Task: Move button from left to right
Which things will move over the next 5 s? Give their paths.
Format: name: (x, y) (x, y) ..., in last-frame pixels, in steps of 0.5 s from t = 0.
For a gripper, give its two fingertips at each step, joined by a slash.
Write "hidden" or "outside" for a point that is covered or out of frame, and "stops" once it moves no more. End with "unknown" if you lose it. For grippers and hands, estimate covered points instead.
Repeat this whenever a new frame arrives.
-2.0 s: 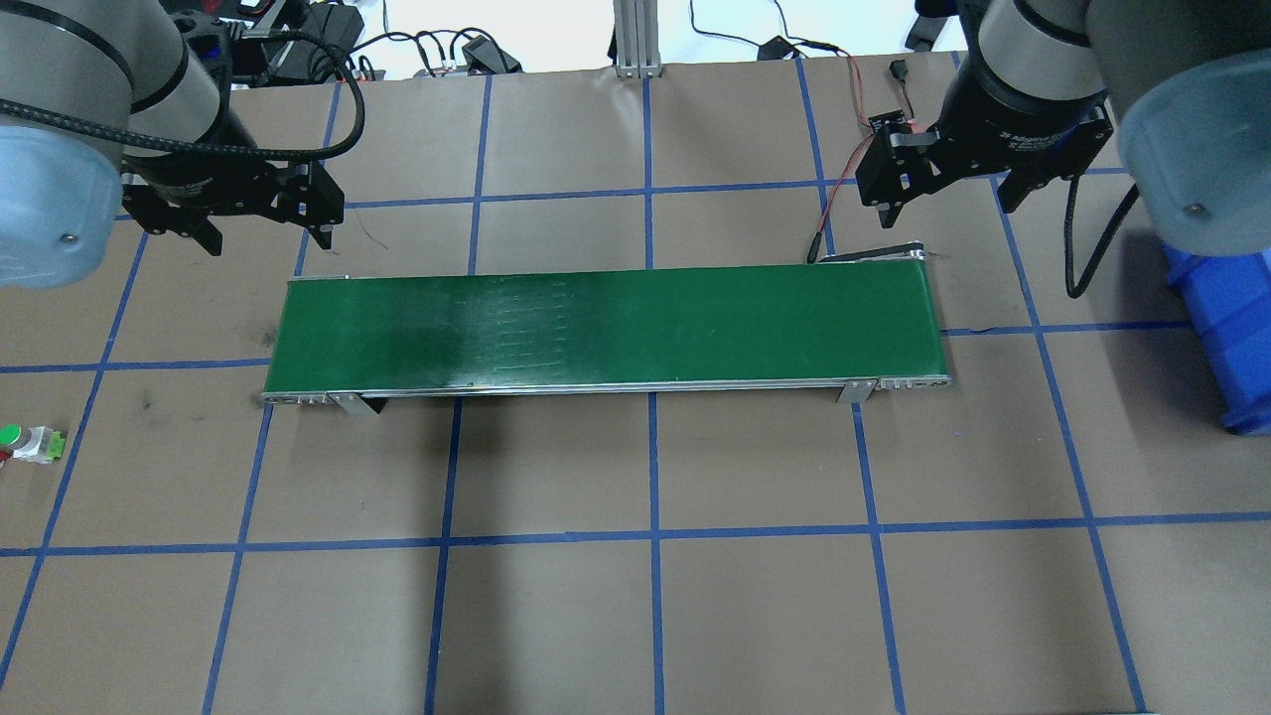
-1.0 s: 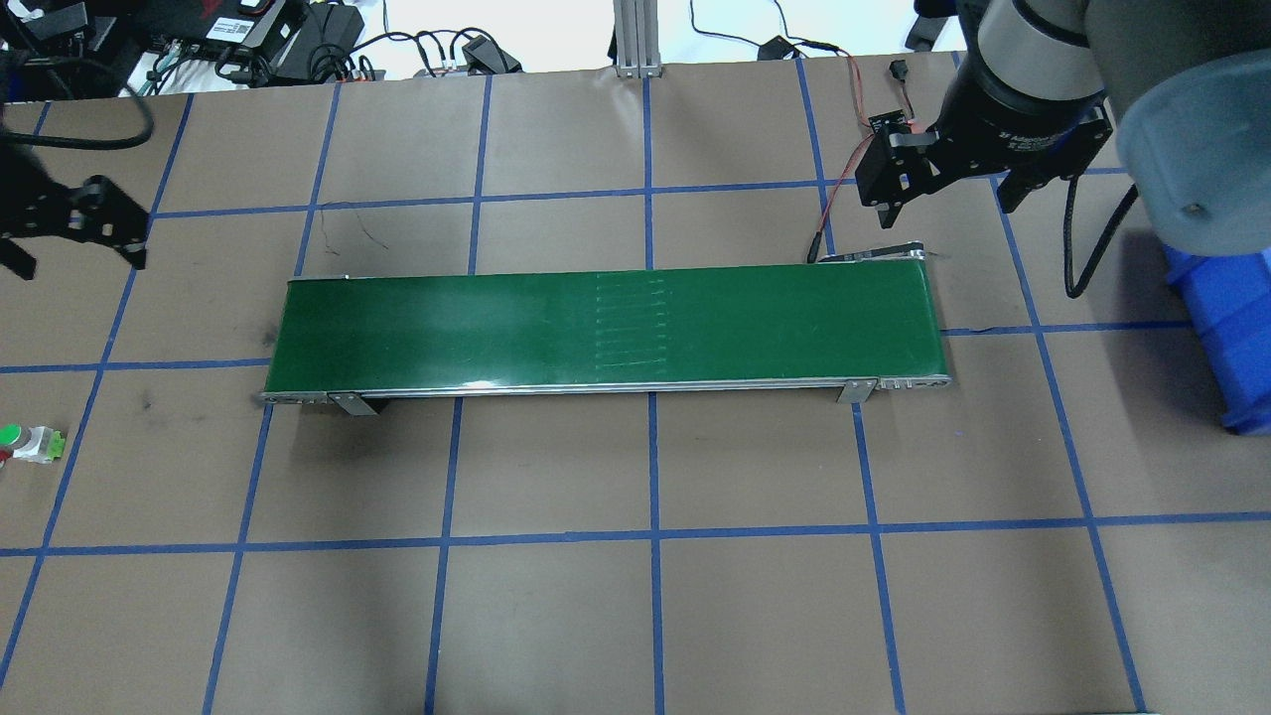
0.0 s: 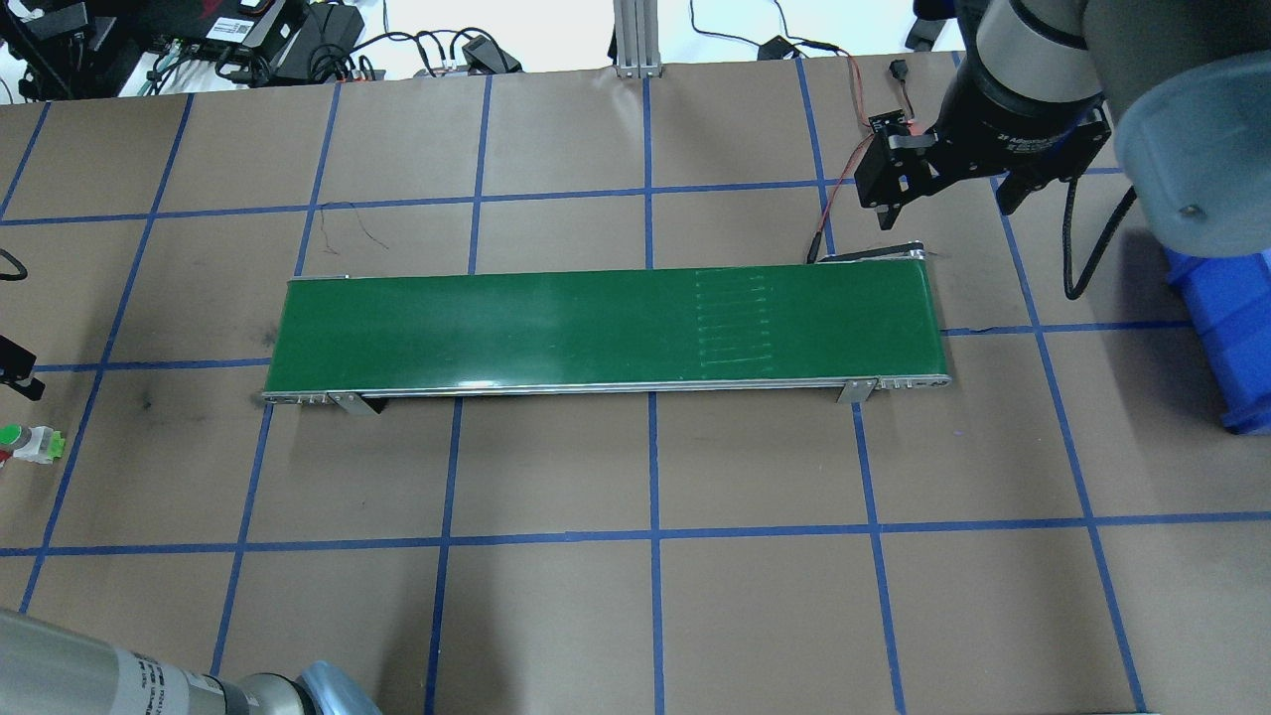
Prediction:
green push button with white body: (32, 443) (32, 443) (32, 443) (32, 443) (32, 443) (32, 443) (32, 443) (37, 441) (19, 433) (53, 376) (175, 307)
robot's left gripper: outside/(28, 391) outside/(58, 407) outside/(57, 423) outside/(52, 439) outside/(52, 437) outside/(58, 443) (17, 460)/(56, 454) (35, 458)/(35, 458) (15, 452)/(15, 452) (33, 390)/(33, 390) (172, 318)/(172, 318)

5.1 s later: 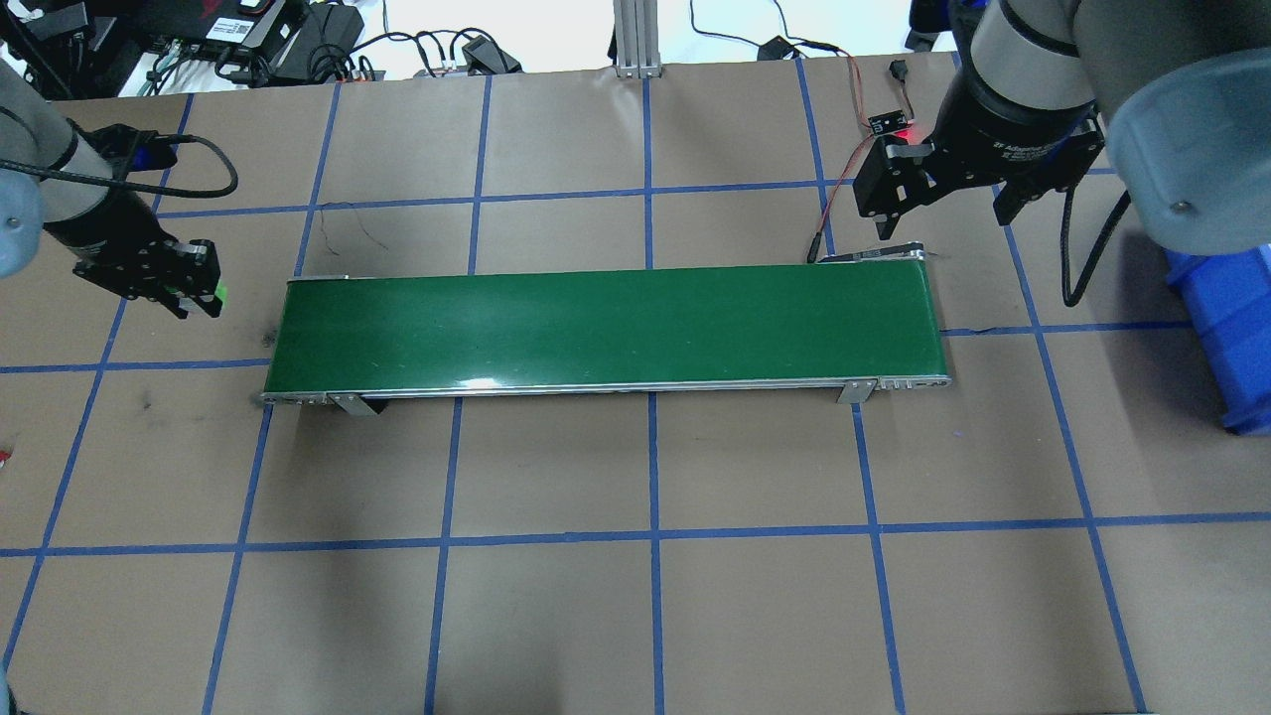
green push button with white body: (197, 294) (278, 304) (296, 320) (318, 324) (360, 322) (412, 321) (463, 320) (515, 318) (569, 315) (625, 314) (675, 312)
robot's left gripper: (199, 312)/(199, 312) (278, 318)/(278, 318) (295, 336)/(295, 336) (257, 337)/(328, 332) (287, 329)/(371, 317) (260, 295)/(354, 278) (242, 268)/(338, 250) stops
robot's right gripper: (884, 231)/(996, 219) (884, 232)/(996, 220) (884, 232)/(996, 220) (884, 233)/(996, 221) (884, 233)/(996, 221) (878, 238)/(989, 226) (828, 216)/(931, 213) (752, 226)/(842, 239) (670, 237)/(751, 259) (646, 264)/(721, 290) (642, 278)/(714, 305)

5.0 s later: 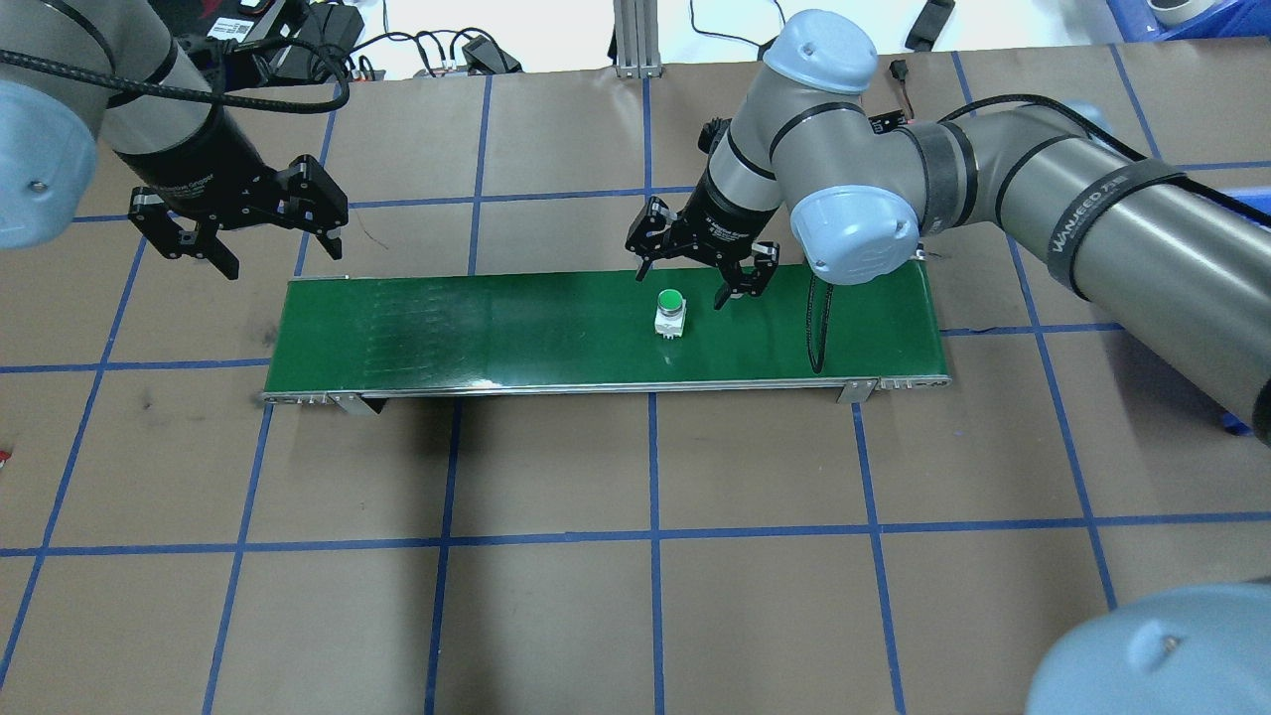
green push button with white body: (671, 312) (725, 310) (734, 307) (786, 249) (973, 185) hidden hidden hidden hidden hidden hidden
robot's right gripper: (641, 276)/(713, 304) (714, 324)/(714, 324) (726, 321)/(726, 321) (773, 266)/(773, 266) (979, 200)/(979, 200) outside outside outside outside outside outside

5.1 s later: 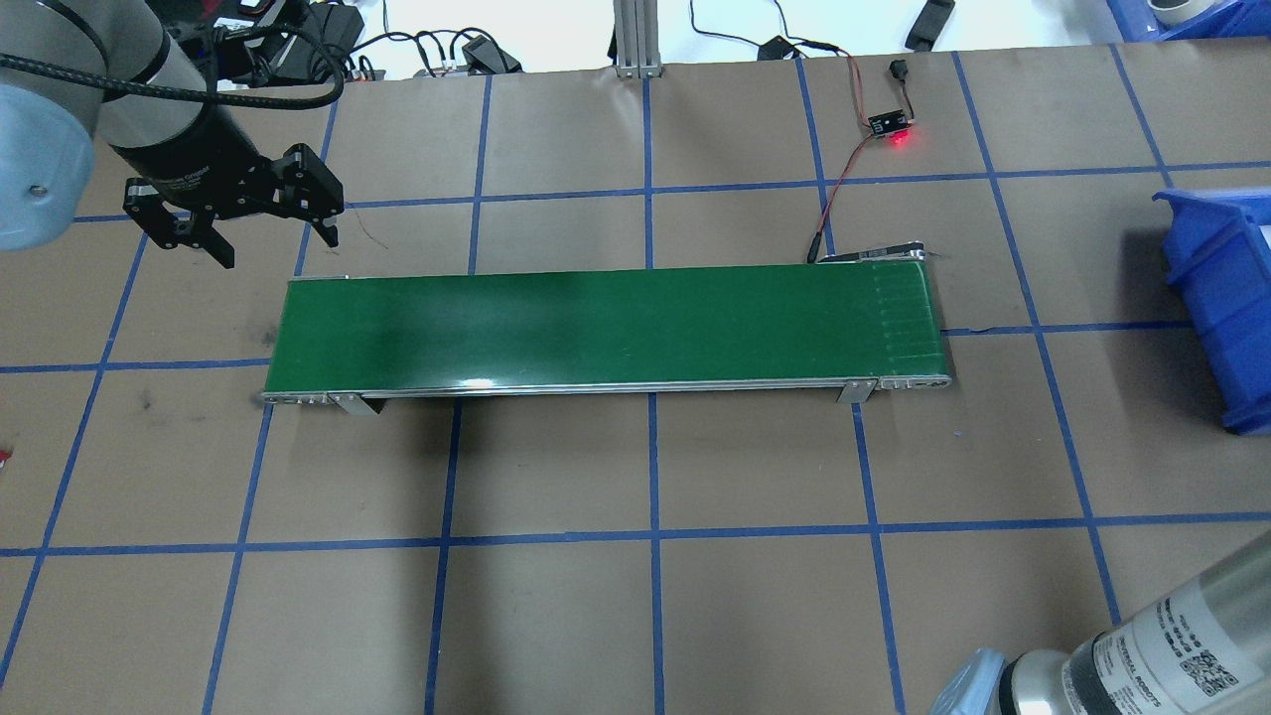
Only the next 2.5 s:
robot's right gripper: outside outside outside (1197, 134)/outside (921, 114)/(1028, 98) (835, 142)/(941, 127)

